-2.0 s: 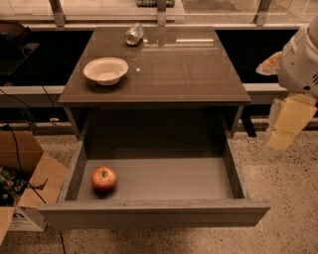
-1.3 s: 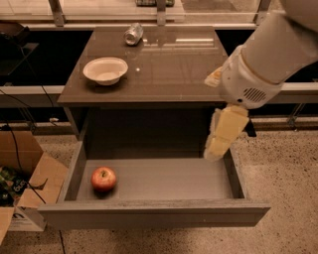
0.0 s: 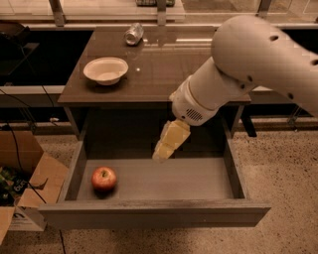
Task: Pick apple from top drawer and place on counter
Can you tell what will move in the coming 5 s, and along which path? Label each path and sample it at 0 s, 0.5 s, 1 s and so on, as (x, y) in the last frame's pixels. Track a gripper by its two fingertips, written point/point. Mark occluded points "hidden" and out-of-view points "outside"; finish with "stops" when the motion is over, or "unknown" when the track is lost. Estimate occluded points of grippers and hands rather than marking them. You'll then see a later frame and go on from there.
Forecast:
robot gripper: (158, 159)/(171, 98) (138, 161)/(153, 105) (125, 165)/(139, 114) (113, 173)/(125, 126) (99, 185)/(112, 139) (89, 196)/(105, 150) (88, 200)/(107, 154) (91, 200)/(109, 154) (97, 195)/(115, 151) (95, 197)/(113, 153) (92, 198)/(111, 155)

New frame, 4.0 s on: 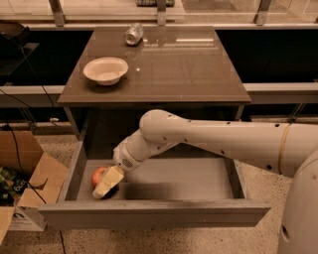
red apple: (104, 179) (104, 179) (103, 179) (103, 179) (102, 176) (101, 171) (101, 169) (98, 170) (94, 171) stops
robot gripper: (97, 195)/(115, 151) (95, 197)/(113, 153) (92, 198)/(111, 155) (92, 198)/(109, 158) (95, 191)/(105, 164) (100, 182)/(103, 166) (100, 182)/(103, 165) (98, 183)/(100, 166) (94, 185)/(97, 167) (90, 190)/(99, 163) (86, 194)/(101, 159)

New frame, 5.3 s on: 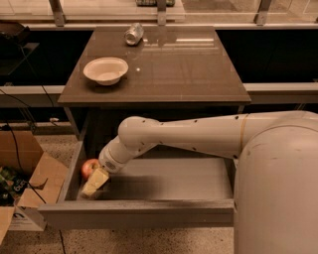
red apple: (93, 171) (93, 171) (95, 169) (100, 165) (111, 156) (116, 118) (126, 80) (129, 73) (142, 65) (160, 57) (176, 56)
robot gripper: (85, 195)/(101, 158) (82, 194)/(97, 160) (85, 188)/(95, 162) (93, 180)/(99, 160) (105, 172)/(109, 151) (111, 138)/(115, 114) (120, 101)/(124, 78) (123, 93)/(127, 70) (136, 84)/(140, 62) (154, 74)/(158, 54) (168, 70)/(173, 52)

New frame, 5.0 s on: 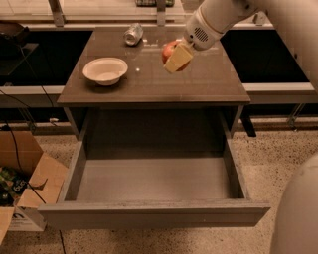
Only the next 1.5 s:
red apple: (176, 56) (181, 62) (183, 67) (184, 73)
robot gripper: (168, 70)/(173, 52) (173, 75)/(178, 57) (175, 79)/(180, 63) (175, 84)/(181, 67)

